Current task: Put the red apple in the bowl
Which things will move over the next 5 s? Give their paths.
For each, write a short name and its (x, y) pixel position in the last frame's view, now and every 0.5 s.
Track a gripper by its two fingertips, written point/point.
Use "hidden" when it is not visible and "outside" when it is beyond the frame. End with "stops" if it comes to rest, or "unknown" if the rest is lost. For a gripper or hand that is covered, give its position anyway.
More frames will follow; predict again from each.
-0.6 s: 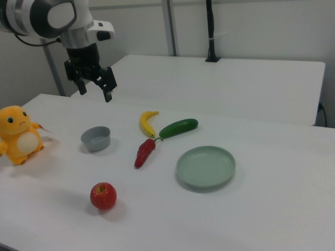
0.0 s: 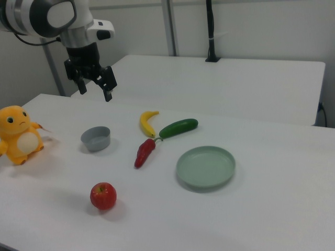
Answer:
red apple: (103, 196) (103, 196) (103, 196) (103, 196) (103, 196) (102, 196) (102, 196) (103, 189) (105, 182) (99, 150) (90, 108)
gripper: (109, 100)/(86, 94) (103, 112)/(78, 107) (105, 135)/(75, 133) (111, 165)/(81, 166) (114, 188)/(85, 189) (113, 193)/(85, 196) (118, 199)/(91, 205) (118, 203)/(96, 208) (119, 196)/(98, 201) (116, 152)/(94, 154) (105, 113)/(82, 114)

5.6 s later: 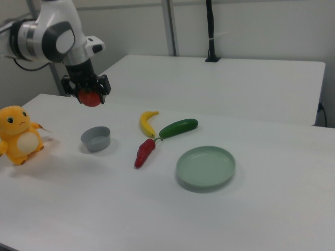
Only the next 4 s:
red apple: (90, 95) (90, 112) (91, 122) (93, 131) (95, 133) stops
gripper: (103, 104)/(84, 103) (101, 118)/(84, 118) (106, 131)/(90, 131) (105, 137)/(89, 138) (105, 136)/(89, 137) (107, 131)/(87, 132) (100, 104)/(80, 106) (90, 83)/(67, 82) (86, 96)/(64, 92)

